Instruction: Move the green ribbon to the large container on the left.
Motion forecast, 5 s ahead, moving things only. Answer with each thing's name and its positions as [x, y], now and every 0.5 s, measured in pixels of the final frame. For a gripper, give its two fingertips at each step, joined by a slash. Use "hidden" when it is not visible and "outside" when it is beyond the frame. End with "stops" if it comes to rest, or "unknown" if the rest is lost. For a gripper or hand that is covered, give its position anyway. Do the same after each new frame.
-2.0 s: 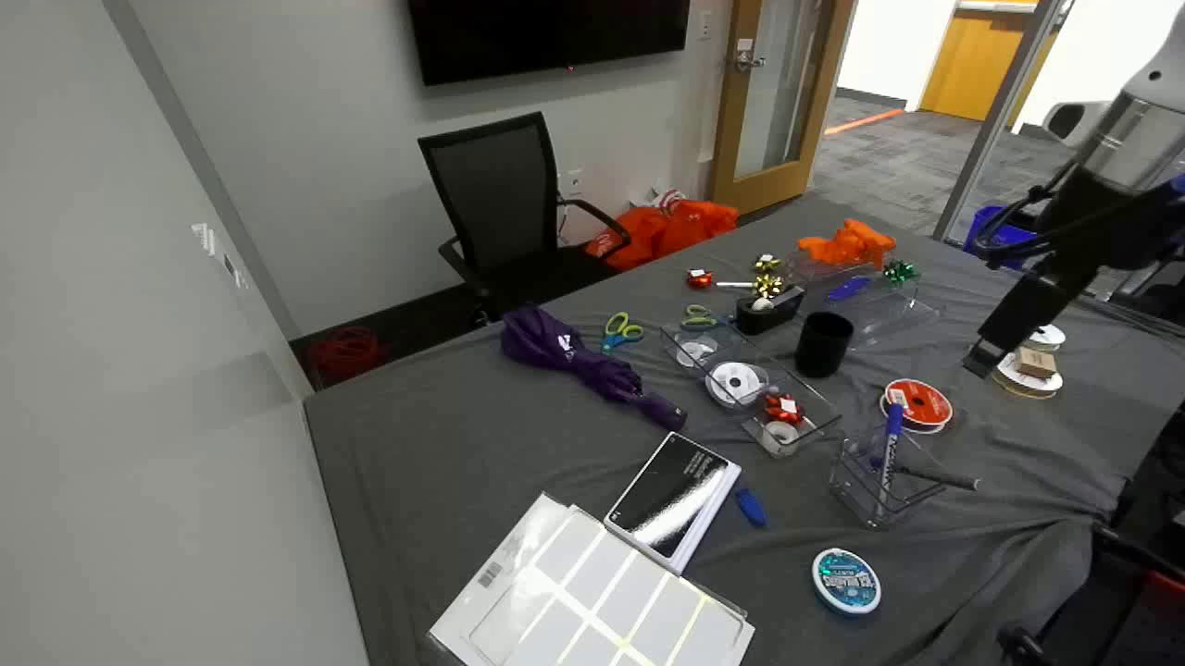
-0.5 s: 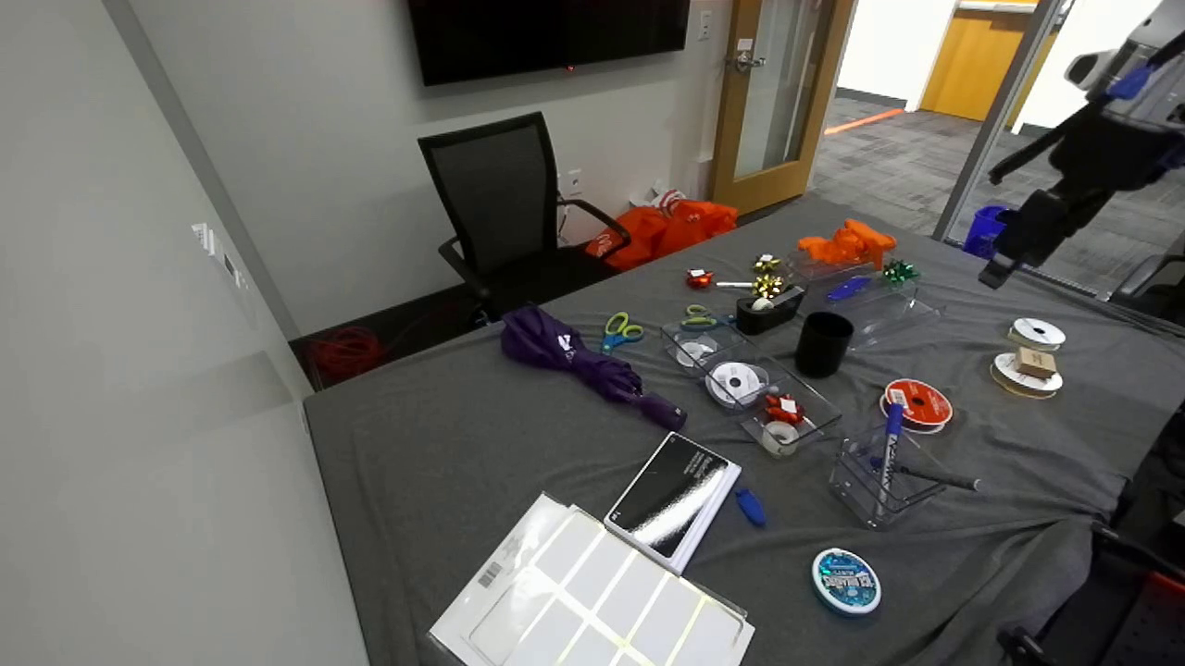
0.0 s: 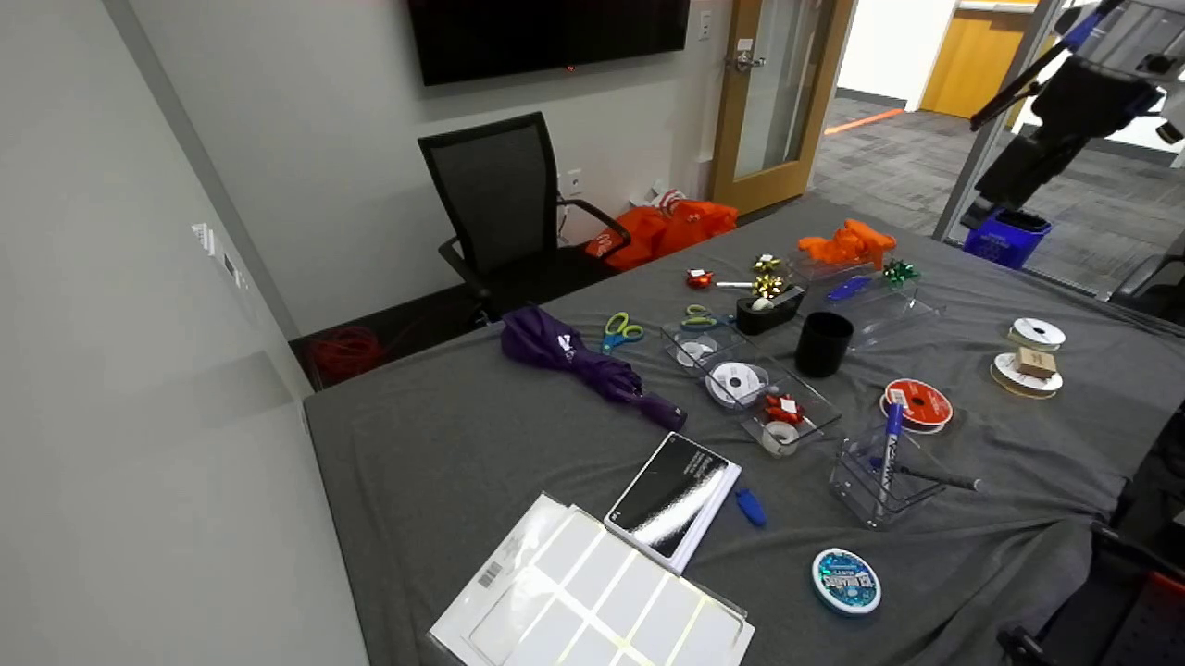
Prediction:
gripper: [1006, 207]/[971, 224] [1001, 195]/[968, 214] [1015, 189]/[985, 207] [991, 197]/[961, 204] [933, 215]/[898, 223] [924, 224]/[887, 235] [922, 222]/[884, 234] [907, 239]/[867, 249] [899, 255]/[860, 266] [910, 263]/[872, 277] [915, 261]/[877, 276]

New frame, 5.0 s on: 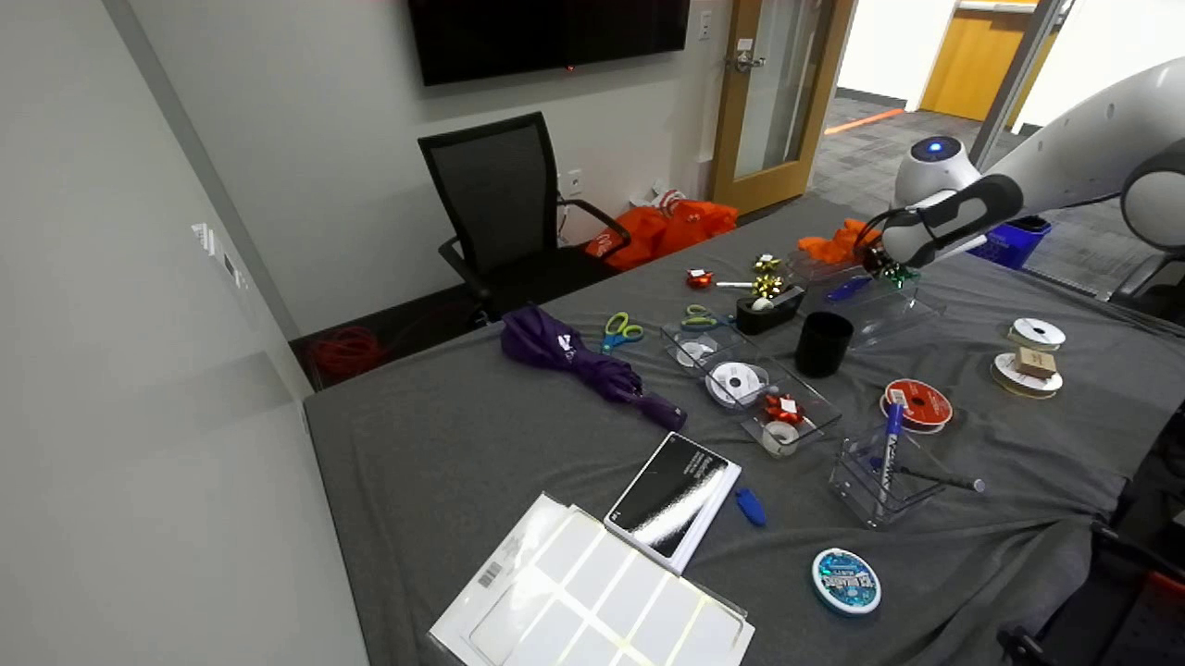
green ribbon bow: [900, 272] [900, 272] [897, 267] [907, 252] [920, 235] [926, 248] [926, 248] [915, 254] [898, 279] [895, 303] [891, 310]
gripper: [915, 261]/[877, 276] [906, 266]/[885, 275] [894, 267]/[892, 267] [901, 231]/[898, 232] [909, 231]/[908, 231] [913, 245]/[912, 245] [913, 244]/[913, 244] [903, 249]/[903, 249] [884, 278]/[884, 278] [878, 305]/[878, 305] [876, 306]/[876, 307]

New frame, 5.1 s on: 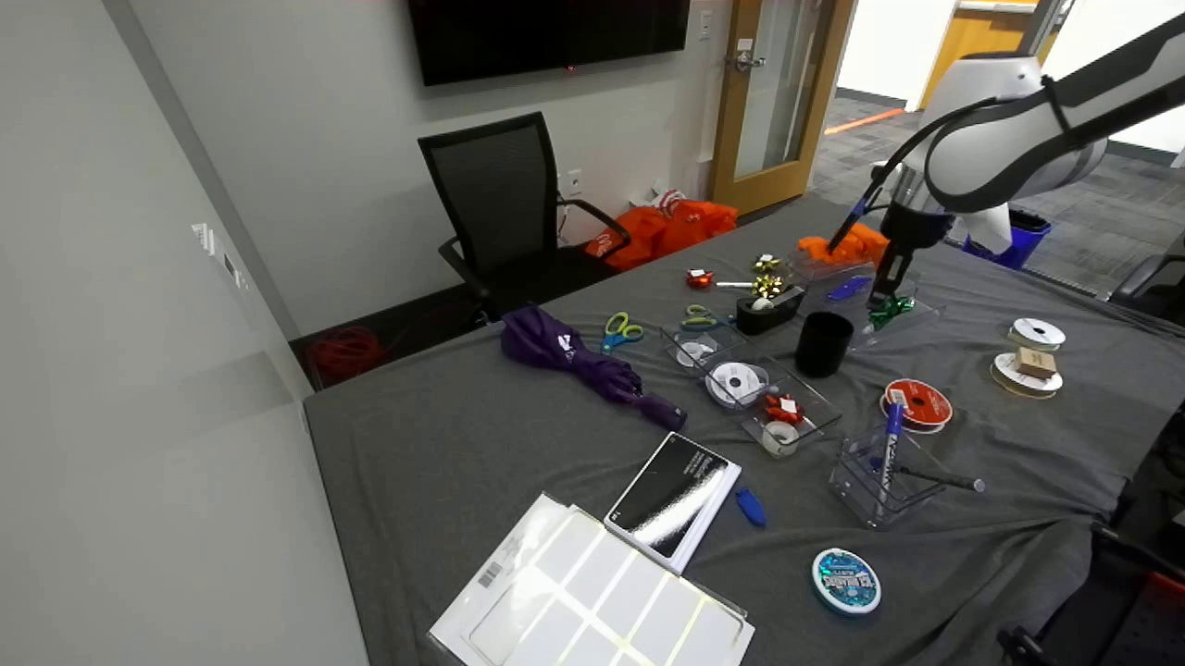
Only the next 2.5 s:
green ribbon bow: [891, 311] [841, 337] [798, 372] [785, 393] [793, 398] [800, 394]
gripper: [873, 307]/[873, 308] [826, 335]/[825, 335] [783, 369]/[783, 369] [766, 395]/[766, 395] [787, 390]/[784, 406] [804, 362]/[806, 395]

